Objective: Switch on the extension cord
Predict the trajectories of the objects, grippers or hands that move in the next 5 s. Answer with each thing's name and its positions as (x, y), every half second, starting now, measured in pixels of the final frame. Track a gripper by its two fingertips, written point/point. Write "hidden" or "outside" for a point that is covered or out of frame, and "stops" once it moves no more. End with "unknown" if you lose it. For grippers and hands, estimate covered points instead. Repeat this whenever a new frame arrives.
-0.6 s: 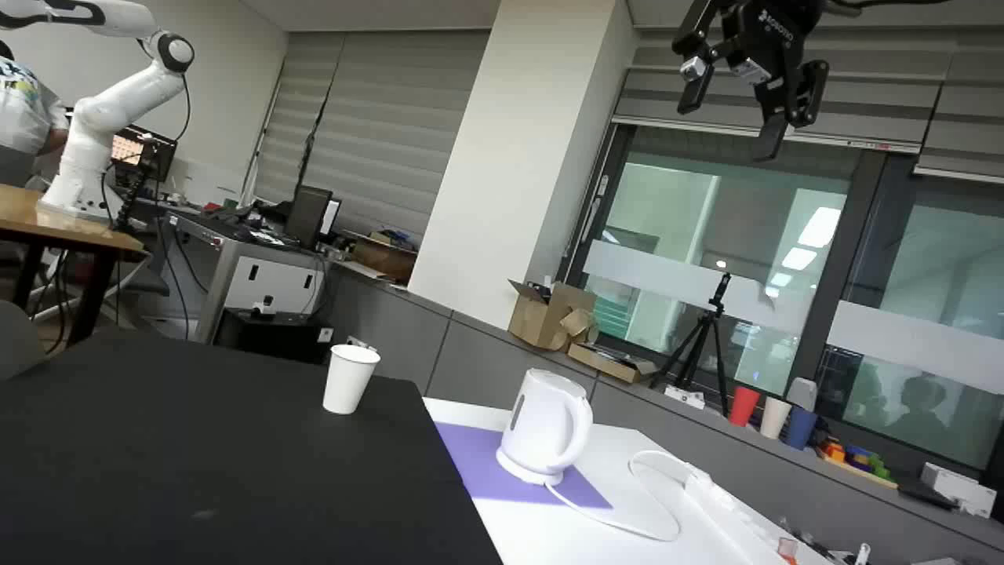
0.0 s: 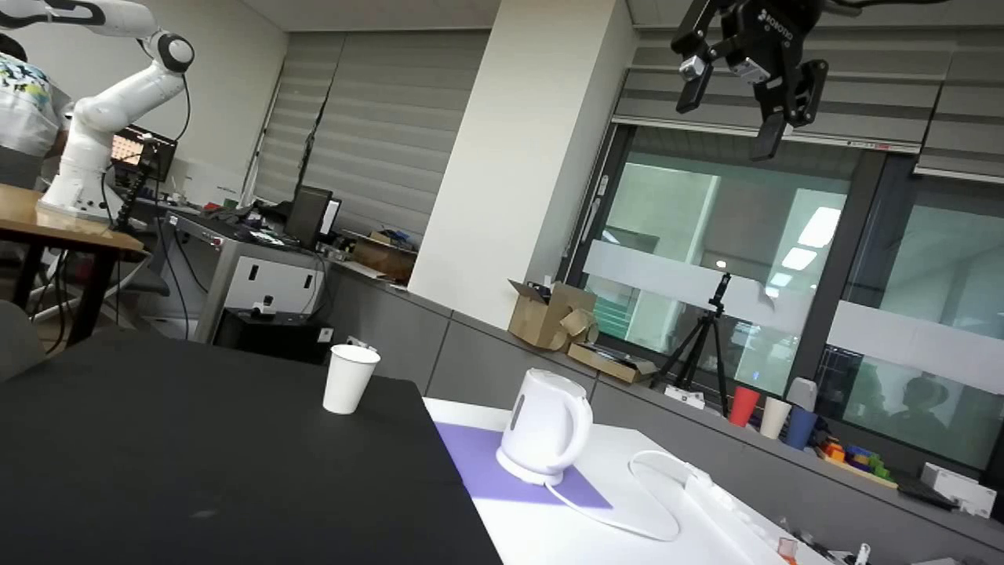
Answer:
gripper: (757, 156)/(691, 110) (757, 156)/(691, 110) (781, 208)/(716, 184) (832, 311)/(786, 295) (839, 356)/(827, 353) (832, 360)/(831, 359) (835, 373)/(834, 372) (851, 442)/(850, 442) (857, 521)/(857, 521) (855, 521)/(855, 521) (835, 518)/(834, 518)

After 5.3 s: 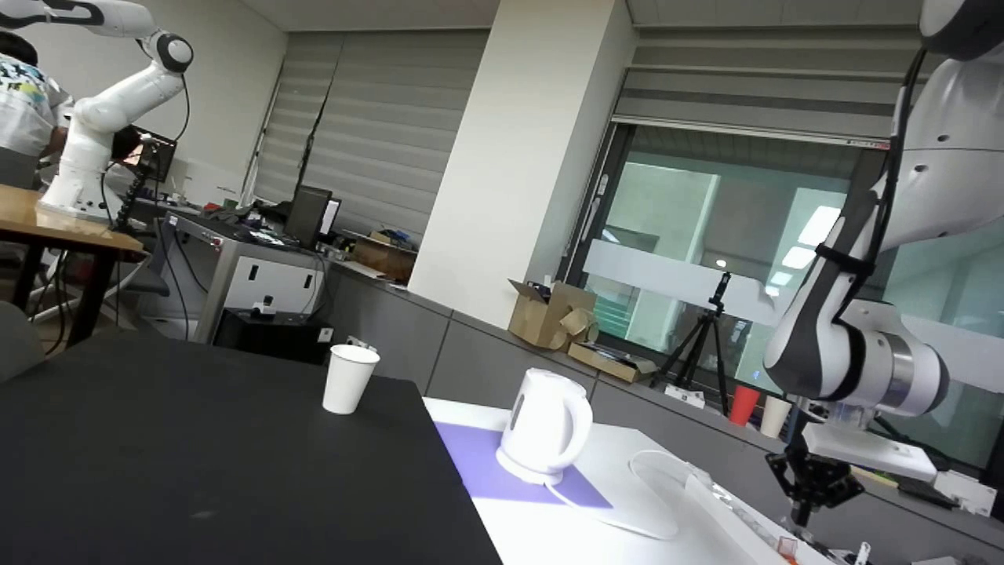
gripper: (800, 521)/(799, 520) (786, 539)/(785, 539) (797, 558)/(797, 558) (802, 562)/(802, 562) (803, 563)/(802, 563) (803, 563)/(802, 563) (803, 563)/(802, 563) outside (799, 562)/(798, 562) (766, 514)/(766, 514) (766, 469)/(751, 465)

